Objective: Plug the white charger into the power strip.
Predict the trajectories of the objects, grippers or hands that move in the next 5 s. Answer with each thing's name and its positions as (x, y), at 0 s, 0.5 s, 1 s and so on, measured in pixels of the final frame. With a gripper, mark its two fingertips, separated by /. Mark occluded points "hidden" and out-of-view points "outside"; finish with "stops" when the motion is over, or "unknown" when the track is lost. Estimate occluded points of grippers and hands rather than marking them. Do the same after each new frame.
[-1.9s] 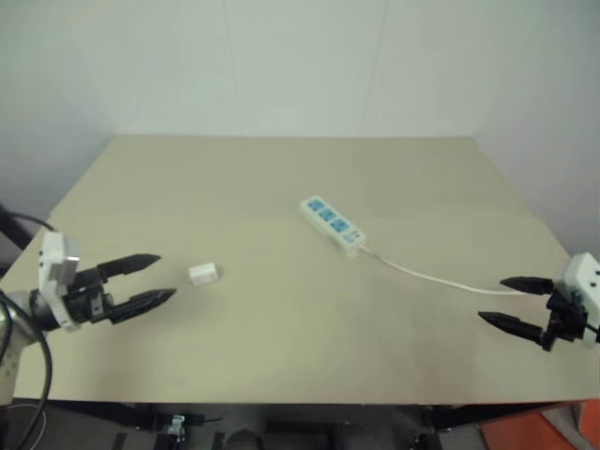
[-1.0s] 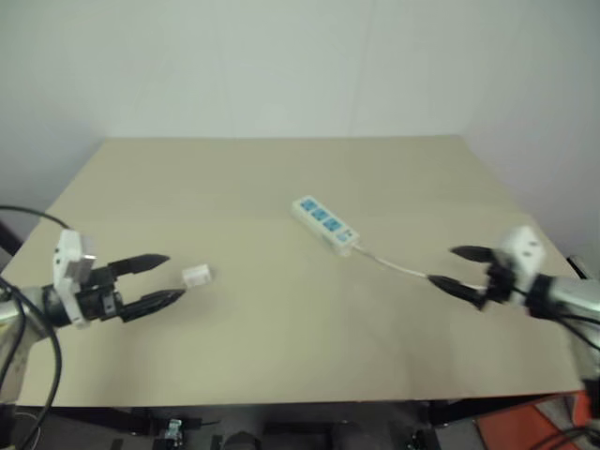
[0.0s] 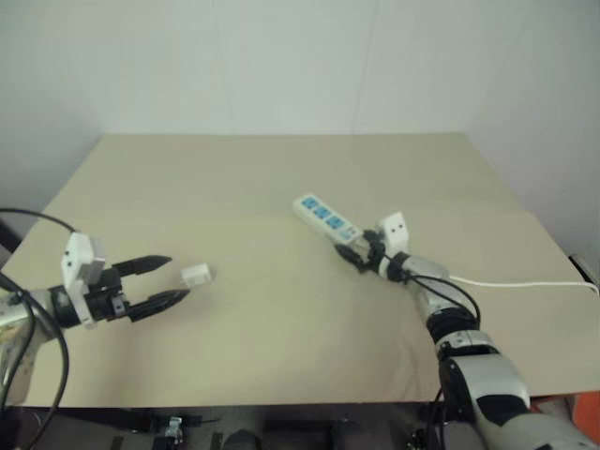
white charger: (196, 275) (190, 278) (187, 279) (192, 277) (195, 275) (194, 276) (193, 277) (191, 277) (190, 277) (196, 267) (213, 242)
white power strip with blue sockets: (327, 223) (320, 224) (317, 225) (322, 262) (307, 299) (293, 308) (291, 306) stops
left gripper: (172, 258)/(190, 290) (172, 262)/(191, 294) (172, 262)/(190, 295) (171, 224)/(195, 256) (184, 213)/(200, 247) (199, 230)/(203, 263) (202, 248)/(203, 278) (202, 257)/(204, 282) (202, 266)/(206, 286) (209, 258)/(213, 275) (227, 230)/(231, 242)
right gripper: (361, 232)/(334, 246) (352, 234)/(323, 247) (348, 234)/(322, 246) (361, 259)/(343, 283) (349, 284)/(341, 318) (334, 292)/(329, 328) (331, 291)/(326, 326) stops

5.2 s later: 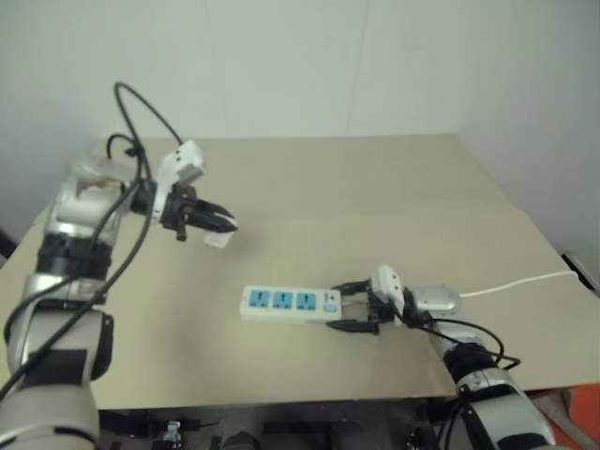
white charger: (220, 232) (248, 229) (274, 272) (288, 281) (297, 290) (303, 293) (305, 295) (304, 299) stops
left gripper: (234, 218)/(238, 229) (259, 210)/(262, 221) (286, 254)/(285, 266) (301, 267)/(299, 278) (309, 276)/(308, 288) (317, 280)/(315, 291) (319, 281)/(317, 294) (317, 286)/(316, 299) (316, 287)/(315, 301) (316, 290)/(315, 304) (311, 281)/(308, 322)

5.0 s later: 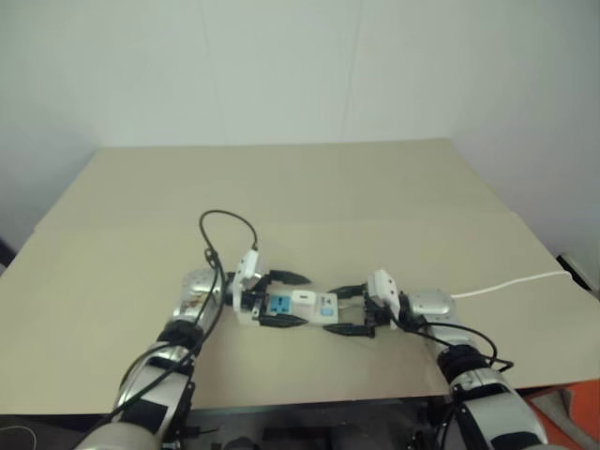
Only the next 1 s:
white charger: (303, 303) (307, 303) (315, 301)
left gripper: (311, 281)/(308, 322) (253, 249)/(255, 285) (184, 261)/(190, 299)
right gripper: (327, 292)/(322, 327) (331, 292)/(327, 333) (409, 268)/(411, 310)

